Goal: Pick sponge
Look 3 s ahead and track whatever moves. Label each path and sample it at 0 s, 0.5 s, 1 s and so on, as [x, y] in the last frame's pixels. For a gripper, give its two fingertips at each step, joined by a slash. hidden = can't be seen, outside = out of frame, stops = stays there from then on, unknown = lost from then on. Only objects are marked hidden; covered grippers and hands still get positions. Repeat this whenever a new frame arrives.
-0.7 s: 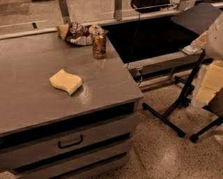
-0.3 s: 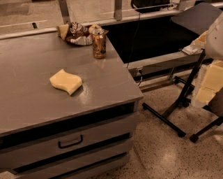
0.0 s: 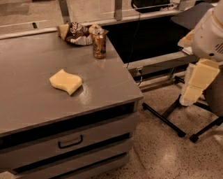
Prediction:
robot gripper: [185, 104]/[179, 44] [145, 103]/[139, 46] [112, 101]/[109, 49] [82, 100]/[84, 54] [68, 100]/[71, 61] [64, 100]/[67, 70] [64, 96]/[66, 78]

